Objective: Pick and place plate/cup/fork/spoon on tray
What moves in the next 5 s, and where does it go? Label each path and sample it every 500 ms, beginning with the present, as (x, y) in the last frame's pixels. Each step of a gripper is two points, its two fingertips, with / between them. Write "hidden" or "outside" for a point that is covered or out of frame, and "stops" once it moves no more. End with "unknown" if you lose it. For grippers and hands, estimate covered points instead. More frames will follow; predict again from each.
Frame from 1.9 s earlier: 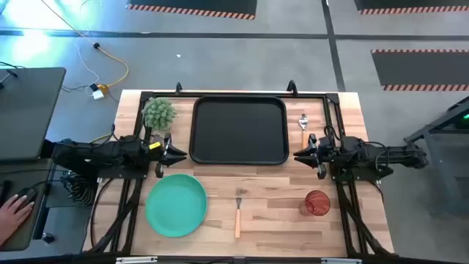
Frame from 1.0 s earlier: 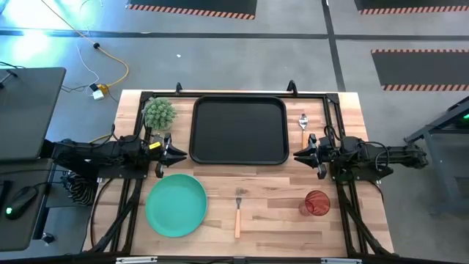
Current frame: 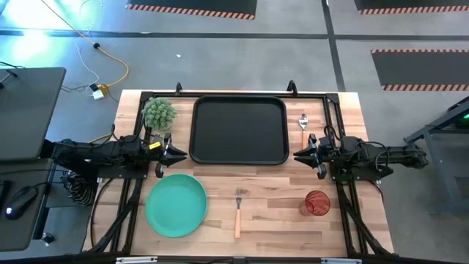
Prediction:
robot's right gripper: (295, 159)/(294, 155) (295, 159)/(294, 155) (295, 159)/(294, 155) (295, 155)/(294, 152) (301, 141)/(300, 139) (316, 131)/(313, 128) (319, 137)/(317, 133) (314, 162)/(314, 158) (316, 183)/(315, 178) (315, 192)/(316, 186) (313, 198)/(313, 191)

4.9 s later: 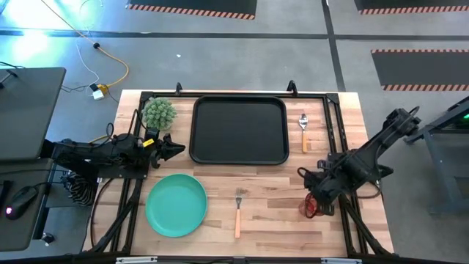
red translucent cup: (315, 204) (315, 204) (311, 205) (289, 183) (269, 158) (272, 123) (277, 92) (277, 71) (274, 85) (276, 98) (277, 102)
robot's right gripper: (314, 198)/(314, 191) (311, 199)/(312, 193) (311, 196)/(311, 196) (294, 184)/(294, 184) (281, 148)/(281, 148) (283, 115)/(283, 115) (289, 87)/(289, 87) (290, 67)/(290, 67) (284, 81)/(284, 81) (284, 93)/(284, 93) (284, 98)/(284, 98)

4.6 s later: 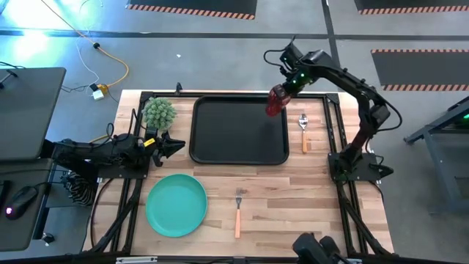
robot's right gripper: (285, 95)/(285, 95) (283, 98)/(283, 98) (282, 97)/(283, 97) (282, 98)/(283, 97) (280, 98)/(284, 96) (281, 98)/(284, 96) (283, 93)/(286, 91) (284, 92)/(288, 91) (276, 108)/(279, 106) (270, 131)/(273, 129) (270, 146)/(274, 144)

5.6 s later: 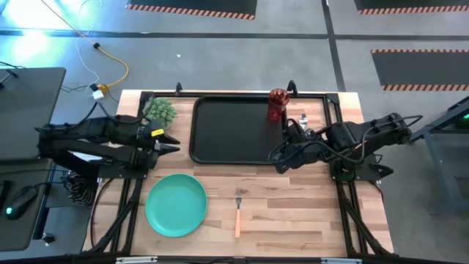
teal round plate: (176, 205) (176, 205) (176, 205) (176, 205) (176, 205) (176, 205) (177, 206) (178, 206) (184, 212) (210, 197) (232, 160)
robot's left gripper: (181, 144)/(180, 149) (183, 150)/(183, 158) (191, 164)/(190, 171) (195, 174)/(194, 181) (195, 175)/(194, 182) (195, 174)/(194, 181) (198, 175)/(196, 182) (196, 176)/(195, 182) (194, 184)/(194, 185) (204, 169)/(204, 169) (215, 138)/(215, 138)

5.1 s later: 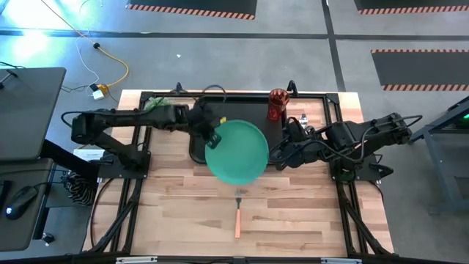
teal round plate: (237, 152) (238, 130) (239, 113) (239, 119) (240, 125) stops
robot's left gripper: (215, 132)/(215, 132) (217, 109)/(217, 109) (211, 99)/(211, 99) (213, 106)/(214, 106) (216, 116)/(216, 116) (216, 118)/(216, 118) (216, 118)/(217, 118) (214, 117)/(218, 118) (213, 108)/(217, 109) (209, 105)/(212, 107) (205, 124)/(208, 126)
robot's right gripper: (276, 148)/(280, 145) (275, 134)/(280, 132) (275, 125)/(279, 124) (276, 117)/(280, 115) (277, 113)/(282, 110) (278, 112)/(282, 110) (277, 112)/(282, 110) (277, 113)/(282, 111) (277, 114)/(281, 112) (279, 128)/(283, 126) (285, 152)/(289, 150)

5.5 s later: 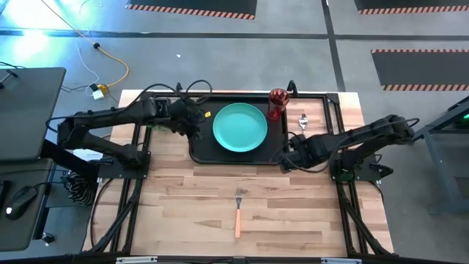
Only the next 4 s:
robot's right gripper: (294, 162)/(299, 161) (307, 155)/(312, 154) (305, 142)/(309, 141) (301, 135)/(306, 135) (303, 133)/(307, 132) (302, 139)/(307, 139) (298, 142)/(303, 142) (303, 146)/(308, 146) (302, 145)/(306, 145)

